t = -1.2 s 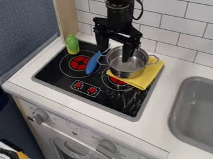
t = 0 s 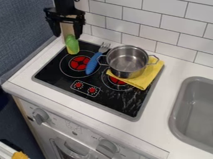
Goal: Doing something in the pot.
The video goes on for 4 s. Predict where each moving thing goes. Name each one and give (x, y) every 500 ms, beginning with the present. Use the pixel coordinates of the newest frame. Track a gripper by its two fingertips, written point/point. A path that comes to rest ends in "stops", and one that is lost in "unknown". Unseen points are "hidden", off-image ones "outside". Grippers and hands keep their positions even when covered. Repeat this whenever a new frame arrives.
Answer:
green and yellow toy corn: (72, 44) (73, 44) (79, 42) (106, 21) (119, 29) (126, 48) (130, 60) (130, 63) (129, 65)
black robot gripper: (58, 36)/(77, 39) (63, 42)/(82, 43) (71, 41)/(87, 43) (97, 21)/(112, 23) (109, 28)/(126, 31) (114, 44)/(132, 49) (118, 49)/(137, 56) (120, 37)/(141, 45) (121, 31)/(143, 38)

